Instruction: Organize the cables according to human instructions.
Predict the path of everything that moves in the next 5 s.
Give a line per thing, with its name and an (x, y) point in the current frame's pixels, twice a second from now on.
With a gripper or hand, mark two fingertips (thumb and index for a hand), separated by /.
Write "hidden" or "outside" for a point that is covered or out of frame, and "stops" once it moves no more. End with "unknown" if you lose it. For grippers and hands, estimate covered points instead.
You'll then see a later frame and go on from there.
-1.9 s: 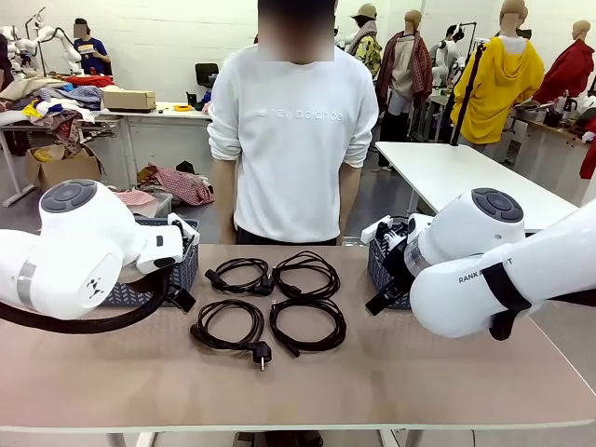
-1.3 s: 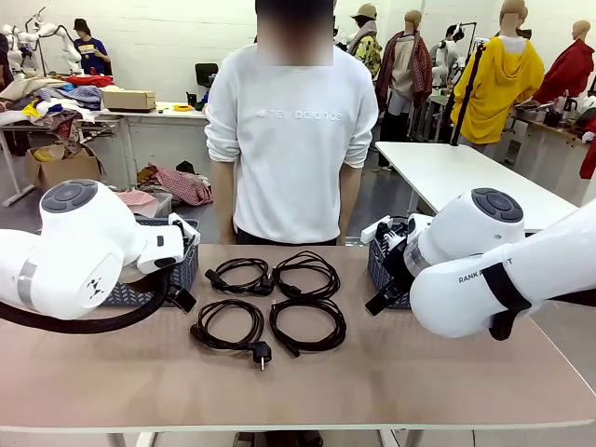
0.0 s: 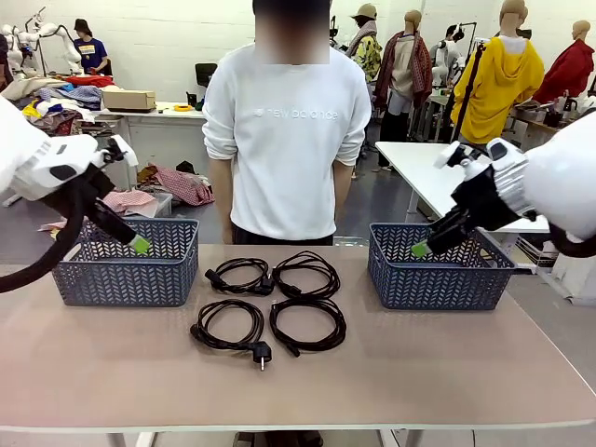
hand on the left: (232, 241)/(228, 250) (233, 243)/(229, 253) (236, 244)/(231, 253) (222, 221)/(215, 229) (199, 217)/(190, 229) (172, 218)/(162, 235) (150, 219)/(140, 239) (149, 220)/(139, 239) (148, 219)/(139, 238) outside outside
hand on the right: (331, 241)/(332, 250) (334, 243)/(336, 252) (339, 247)/(343, 256) (340, 245)/(343, 255) (342, 245)/(346, 254) (345, 244)/(348, 254) (346, 244)/(349, 253) (340, 245)/(343, 254) stops
robot's left gripper: (144, 248)/(127, 231) (127, 236)/(112, 221) (126, 233)/(110, 218) (126, 234)/(110, 219) (126, 234)/(110, 219) (126, 234)/(110, 219) (126, 234)/(110, 219) (158, 248)/(148, 227) (201, 301)/(203, 270) (212, 336)/(218, 303) (212, 337)/(217, 304)
robot's right gripper: (433, 231)/(416, 251) (445, 227)/(431, 247) stops

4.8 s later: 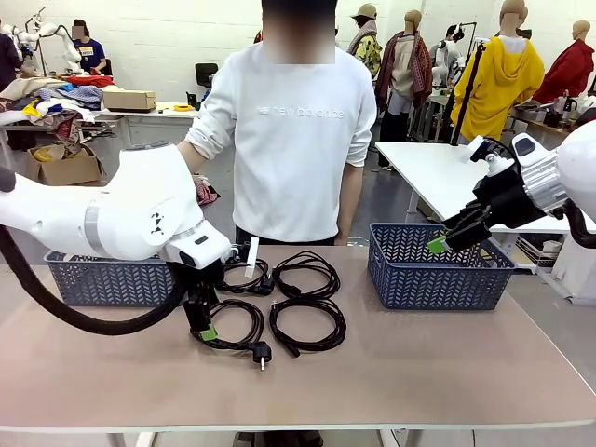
coiled black power cable: (232, 330) (232, 330) (232, 330) (232, 330) (232, 330) (232, 330) (231, 329) (226, 316) (224, 273) (191, 248) (159, 223)
hand on the left: outside outside (149, 219)/(140, 238) (150, 219)/(140, 238) (152, 219)/(143, 238) (153, 218)/(143, 238) (180, 206)/(174, 223) (246, 210)/(240, 217) (234, 239)/(230, 249) stops
robot's left gripper: (211, 336)/(216, 303) (212, 337)/(218, 304) (213, 351)/(220, 318) (220, 358)/(228, 326) (221, 360)/(230, 330) (224, 356)/(228, 341) (226, 348)/(226, 347) (223, 339)/(224, 334) (222, 282)/(223, 277) (189, 228)/(190, 224) (160, 222)/(160, 218)

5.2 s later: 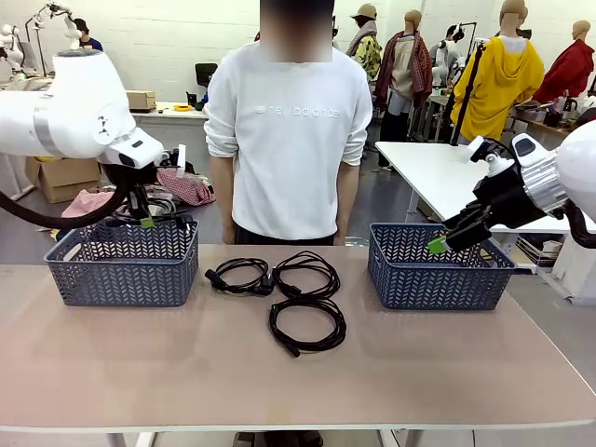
coiled black power cable: (146, 213) (129, 227) (130, 240) (130, 277) stops
robot's left gripper: (151, 224)/(151, 220) (131, 236)/(130, 232) (133, 242)/(133, 238) (135, 246)/(133, 232) (134, 246)/(132, 224) (137, 249)/(134, 227) (138, 249)/(135, 227) (138, 249)/(135, 227) (138, 249)/(136, 227) (167, 247)/(162, 224) (171, 272)/(165, 246)

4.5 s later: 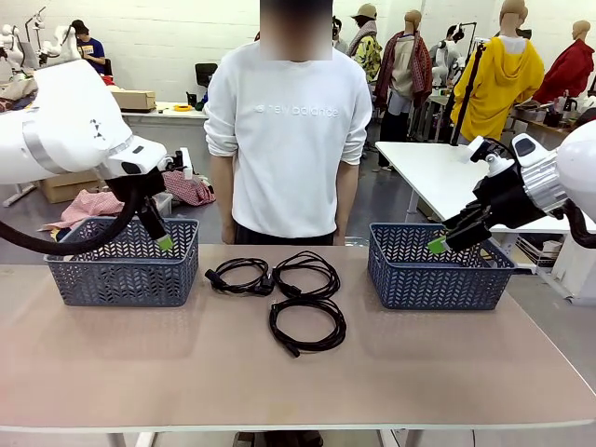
hand on the left: (235, 239)/(231, 248) (234, 239)/(230, 248) (234, 239)/(230, 248) (232, 233)/(229, 243) (203, 215)/(196, 229) (165, 208)/(154, 225) (171, 219)/(161, 236) stops
robot's left gripper: (167, 247)/(162, 224) (171, 272)/(165, 246) (173, 296)/(168, 270) (173, 296)/(168, 270) (173, 296)/(168, 270) (173, 296)/(168, 270) (173, 296)/(168, 270) (173, 297)/(169, 270) (209, 289)/(210, 262) (230, 282)/(235, 257) (228, 282)/(233, 257)

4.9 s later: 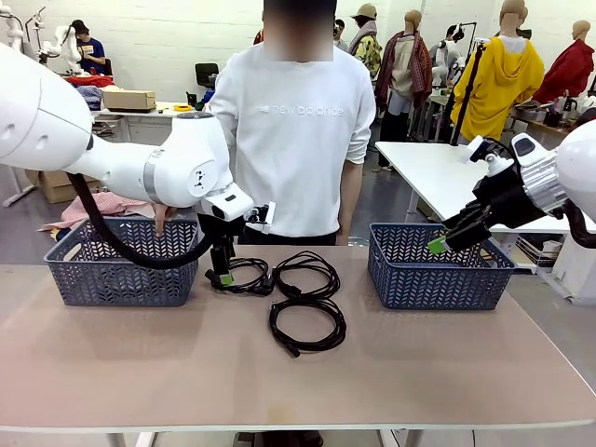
small coiled black power cable: (240, 277) (240, 277) (240, 277) (240, 277) (240, 277) (240, 277) (238, 277) (237, 277) (238, 266) (238, 228) (210, 200)
hand on the left: (169, 220)/(159, 237) (169, 218)/(159, 235) (167, 215)/(157, 232) (167, 214)/(158, 231) (170, 215)/(161, 232) (171, 215)/(161, 232) (170, 216)/(160, 233) (170, 216)/(159, 234) (193, 200)/(185, 216) (230, 219)/(224, 230) (233, 246)/(227, 255)
robot's left gripper: (227, 281)/(232, 256) (230, 282)/(235, 258) (229, 286)/(235, 261) (229, 291)/(236, 268) (230, 297)/(237, 275) (229, 300)/(235, 281) (231, 298)/(234, 289) (232, 293)/(232, 292) (232, 285)/(233, 281) (237, 244)/(238, 240) (203, 211)/(203, 207)

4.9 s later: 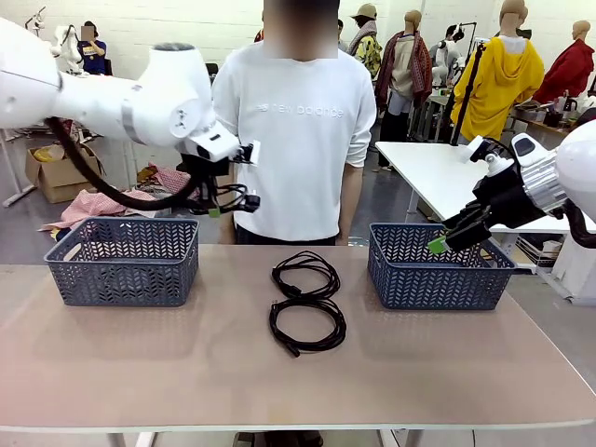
small coiled black power cable: (222, 199) (163, 202) (137, 222) (137, 231) (137, 255) (138, 263) stops
robot's left gripper: (215, 215)/(215, 211) (157, 217)/(158, 213) (132, 235)/(132, 231) (133, 245)/(133, 241) (135, 246)/(136, 235) (133, 248)/(136, 225) (137, 249)/(139, 226) (140, 249)/(141, 227) (152, 251)/(153, 229) (188, 260)/(186, 238) (195, 273)/(193, 250)

